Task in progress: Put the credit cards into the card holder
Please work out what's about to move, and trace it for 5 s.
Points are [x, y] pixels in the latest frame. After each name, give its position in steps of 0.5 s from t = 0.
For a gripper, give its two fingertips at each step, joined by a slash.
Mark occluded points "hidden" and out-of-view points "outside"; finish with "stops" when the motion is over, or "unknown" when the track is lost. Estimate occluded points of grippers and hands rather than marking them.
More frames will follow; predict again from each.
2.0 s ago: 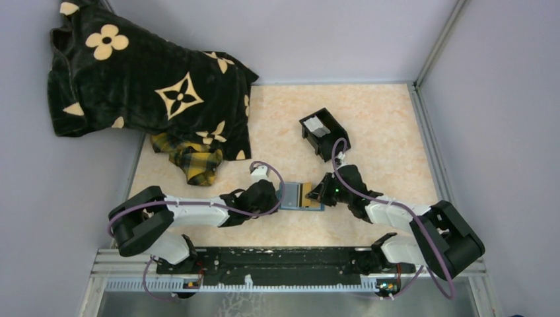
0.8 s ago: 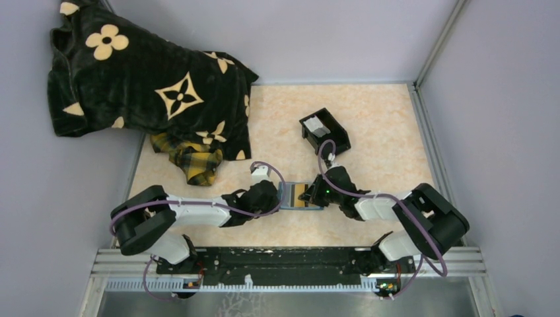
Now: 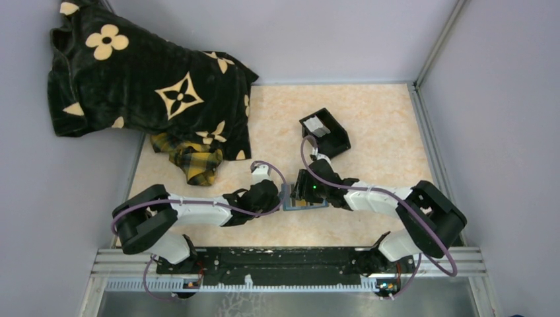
robot's left gripper: [278, 200]/[279, 200] [278, 201]/[279, 201] [281, 201]/[281, 201] [284, 201]/[284, 201] [287, 201]/[287, 201] [290, 200]/[290, 200] [290, 200]/[290, 200] [275, 205]/[280, 204] [289, 219]/[297, 219] [293, 219]/[302, 218] [288, 217]/[299, 215]
robot's right gripper: [292, 195]/[303, 197] [297, 198]/[311, 198] [302, 198]/[317, 196] [313, 192]/[314, 192] [319, 195]/[319, 195] [314, 196]/[314, 196] [312, 197]/[312, 197] [310, 191]/[317, 191] [323, 194]/[340, 194] [320, 200]/[339, 203] [318, 196]/[334, 201]

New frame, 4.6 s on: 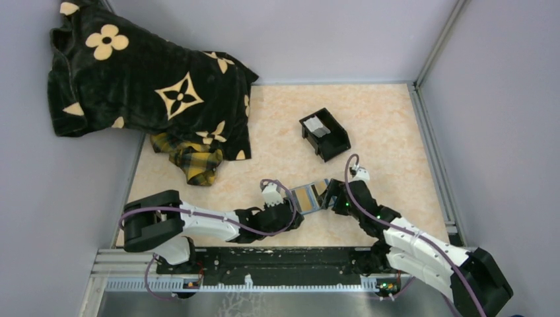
blue card holder: [311, 197] [307, 197] [304, 196] [304, 195] [304, 195] [304, 194] [300, 190] [297, 189] stops
gold card with black stripe: [303, 199] [299, 198] [296, 197] [295, 193] [295, 192] [295, 192] [290, 190] hidden hidden hidden hidden
robot's left gripper: [293, 219]/[302, 218] [282, 216]/[294, 214] [267, 206]/[281, 203] [270, 195]/[281, 192] [276, 195]/[287, 192] [277, 195]/[287, 192] [279, 196]/[289, 193] [281, 199]/[290, 195] [278, 200]/[288, 197] [276, 200]/[286, 197] [271, 199]/[283, 194]
robot's right gripper: [319, 198]/[338, 202] [319, 196]/[334, 202] [315, 194]/[329, 200] [313, 194]/[327, 199] [311, 194]/[321, 198] [309, 199]/[319, 201] [303, 189]/[313, 191] [299, 190]/[309, 191] [294, 189]/[304, 191] [289, 190]/[299, 191] [287, 189]/[295, 190]

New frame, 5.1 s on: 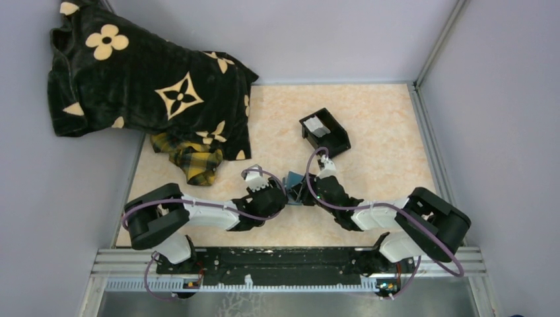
robot's left gripper: [271, 197]/[283, 192] [269, 194]/[281, 189] [264, 188]/[276, 182] [268, 191]/[280, 190] [274, 192]/[285, 194] [279, 189]/[290, 191] [273, 193]/[283, 194] [274, 190]/[284, 191] [274, 193]/[283, 193] [274, 193]/[283, 193] [271, 188]/[285, 187]

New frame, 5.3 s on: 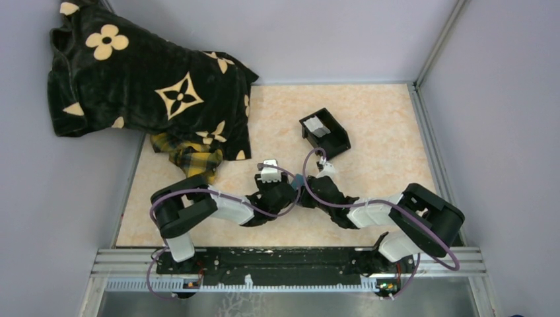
blue card holder: [297, 190] [298, 191] [289, 187] [287, 187] [292, 191] [293, 192] [294, 192] [294, 192] [295, 196] [297, 201] [299, 205]
robot's left gripper: [269, 183]/[284, 182] [264, 180]/[278, 178] [256, 192]/[271, 192] [258, 192]/[273, 194] [263, 183]/[279, 184] [273, 178]/[289, 181] [282, 151]/[296, 155] [293, 165]/[298, 167] [295, 176]/[295, 176] [281, 187]/[281, 187] [287, 204]/[287, 204]
robot's right gripper: [293, 193]/[295, 194] [293, 193]/[294, 194] [289, 192]/[290, 192] [287, 191]/[289, 192] [290, 194]/[297, 195] [293, 194]/[300, 193] [311, 201]/[311, 201] [311, 202]/[311, 202] [310, 197]/[310, 197] [306, 187]/[306, 187] [294, 175]/[294, 175]

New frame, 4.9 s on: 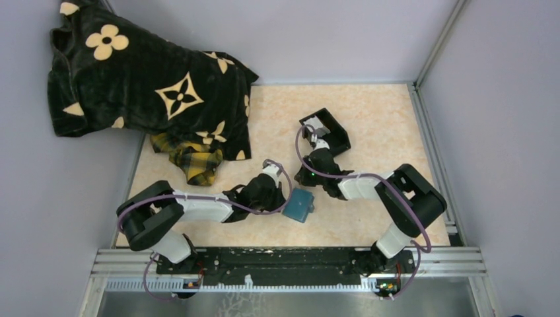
robot's left gripper: [286, 201]/[286, 201] [290, 210]/[290, 210] [287, 209]/[292, 210] [285, 205]/[293, 208] [286, 206]/[295, 208] [288, 206]/[297, 209] [288, 207]/[297, 210] [289, 207]/[297, 210] stops
robot's right gripper: [296, 177]/[296, 177] [299, 163]/[303, 163] [310, 166]/[333, 167] [314, 173]/[331, 173] [311, 197]/[324, 195] [312, 199]/[322, 198] [312, 200]/[320, 199] [313, 199]/[317, 198] [314, 199]/[314, 199] [311, 200]/[311, 200] [306, 201]/[306, 201]

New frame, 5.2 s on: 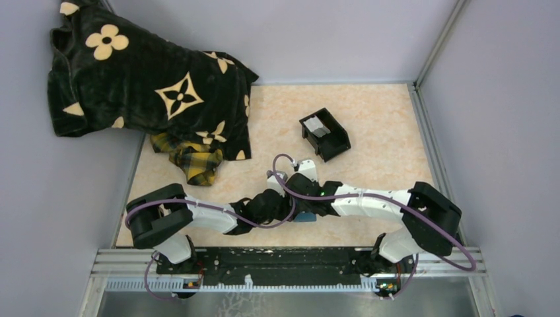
robot's left gripper: [293, 207]/[301, 209] [293, 207]/[301, 209] [293, 207]/[300, 209] [293, 208]/[299, 209] [291, 209]/[298, 210] [289, 210]/[297, 211] [287, 214]/[292, 214] [285, 216]/[290, 216] [287, 217]/[291, 217] [289, 218]/[293, 218] [291, 218]/[293, 218]

